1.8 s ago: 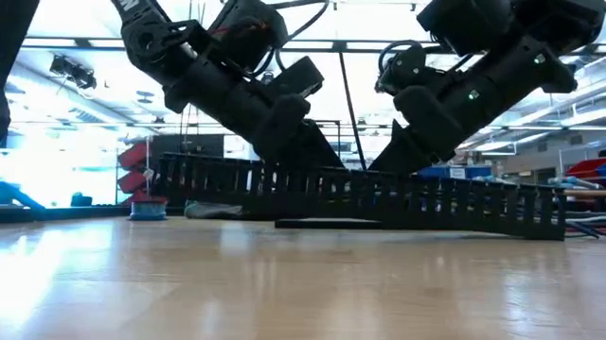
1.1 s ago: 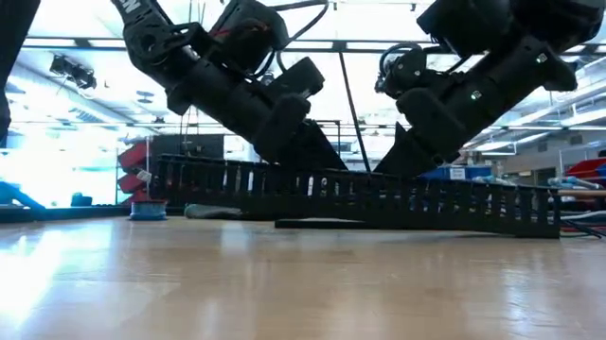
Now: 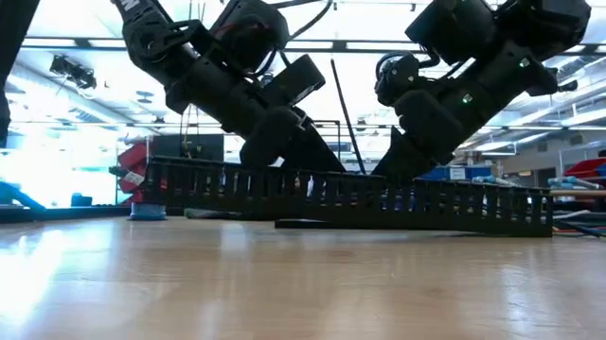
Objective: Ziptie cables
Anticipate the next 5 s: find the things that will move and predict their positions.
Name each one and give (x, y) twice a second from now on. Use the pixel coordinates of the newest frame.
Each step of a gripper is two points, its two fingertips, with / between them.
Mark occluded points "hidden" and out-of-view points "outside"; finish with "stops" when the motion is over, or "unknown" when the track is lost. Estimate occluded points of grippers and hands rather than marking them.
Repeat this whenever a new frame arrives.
black slotted cable duct: (349, 199) (353, 199) (356, 199) (358, 199) (360, 198) (363, 202) (359, 209) (358, 207) (357, 206) (359, 205) (363, 206)
black zip tie: (356, 147) (360, 162) (365, 178) hidden hidden hidden hidden hidden hidden hidden hidden
left gripper: (346, 188)/(353, 183) (345, 190)/(356, 184) (345, 193)/(359, 184) (343, 193)/(359, 184) (342, 193)/(360, 184) (343, 195)/(362, 187) (331, 199)/(348, 192) (334, 198)/(350, 191) stops
right gripper: (367, 187)/(364, 182) (368, 187)/(365, 182) (369, 187)/(365, 182) (374, 187)/(369, 183) (379, 188)/(372, 183) (354, 183)/(348, 178) (350, 158)/(347, 144) (362, 176)/(358, 167) (367, 188)/(363, 183) (370, 184)/(364, 179) (383, 185)/(377, 180)

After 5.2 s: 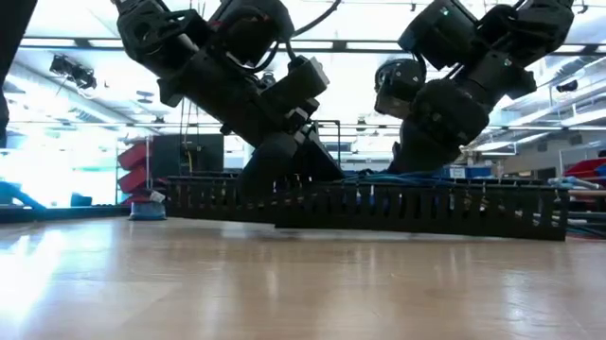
black slotted cable duct: (365, 206) (364, 206) (362, 206) (357, 205) (356, 205) (357, 205) (357, 205) (354, 206) (350, 207) (352, 209) (358, 212)
black zip tie: hidden hidden hidden hidden (375, 176) (373, 167) (371, 159) (372, 162) (375, 167) stops
bundle of coloured cables: (413, 196) (412, 197) (410, 199) (407, 204) (406, 205) (407, 205) (407, 204) (404, 206) (401, 207) (402, 208) (407, 211)
left gripper: (338, 196)/(353, 190) (337, 196)/(352, 190) (337, 196)/(352, 190) (338, 196)/(352, 190) (337, 196)/(351, 190) (337, 196)/(351, 190) (337, 196)/(351, 190) (336, 197)/(350, 191) (335, 198)/(348, 191) (338, 192)/(350, 185) (346, 183)/(356, 175)
right gripper: (386, 184)/(381, 179) (377, 182)/(370, 178) (384, 183)/(374, 180) (374, 182)/(364, 176) (371, 178)/(363, 172) (368, 169)/(362, 164) (368, 173)/(362, 169) (371, 197)/(366, 192) (383, 208)/(376, 202) stops

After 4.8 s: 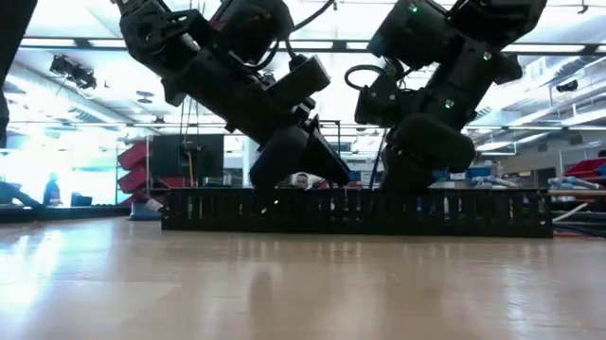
black zip tie: (375, 168) (374, 168) (371, 167) (369, 162) (367, 161) (364, 161) (362, 161) (363, 156) stops
left gripper: (343, 186)/(353, 178) (352, 179)/(360, 171) (359, 174)/(365, 165) (362, 180)/(367, 167) (371, 185)/(378, 172) (368, 191)/(373, 182) (365, 195)/(369, 191) stops
right gripper: (381, 212)/(374, 206) (379, 212)/(372, 206) (376, 212)/(370, 206) (373, 210)/(367, 204) (373, 210)/(367, 204) (379, 211)/(373, 205) (383, 211)/(376, 205) (374, 199)/(368, 193) (369, 186)/(363, 180) (369, 185)/(363, 179) (371, 191)/(365, 184)

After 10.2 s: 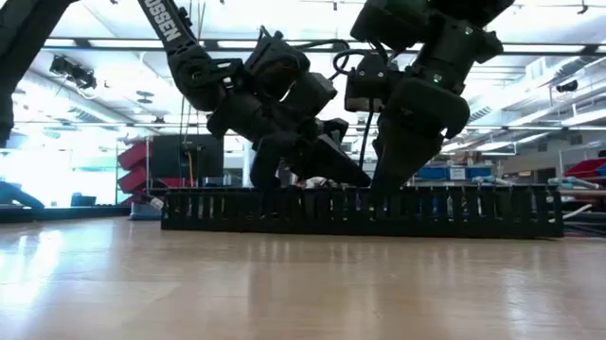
black slotted cable duct: (362, 211) (364, 212) (365, 212) (374, 212) (380, 212) (385, 212) (378, 212) (379, 212) (387, 212) stops
black zip tie: (363, 155) (361, 155) (362, 155) (363, 155) (363, 155) (365, 155) (361, 153) (367, 151) (373, 151) stops
bundle of coloured cables: (411, 210) (413, 211) (415, 211) (421, 212) (427, 212) (431, 212) (425, 212) (426, 212) (432, 212) stops
left gripper: (367, 188)/(372, 181) (368, 189)/(372, 181) (369, 192)/(373, 185) (370, 194)/(374, 187) (372, 194)/(376, 187) (374, 193)/(378, 186) (373, 193)/(377, 187) (375, 192)/(378, 186) (381, 189)/(385, 183) stops
right gripper: (373, 204)/(368, 197) (372, 200)/(367, 194) (373, 200)/(368, 194) (374, 202)/(369, 195) (378, 201)/(373, 194) (383, 199)/(377, 192) (371, 173)/(365, 167) (393, 176)/(386, 172) (393, 178)/(387, 174) (395, 189)/(388, 184) (394, 192)/(388, 187)

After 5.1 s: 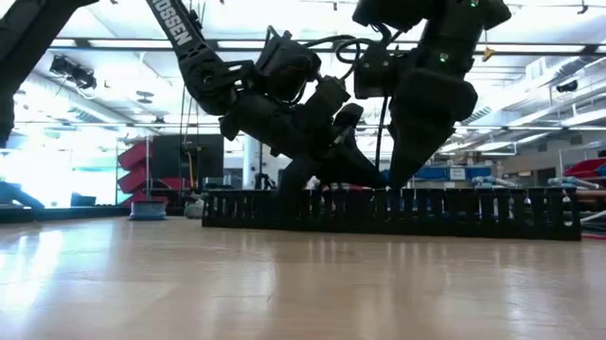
right gripper: (394, 192)/(388, 187) (413, 208)/(405, 202) (400, 199)/(393, 194) (396, 202)/(389, 196) stops

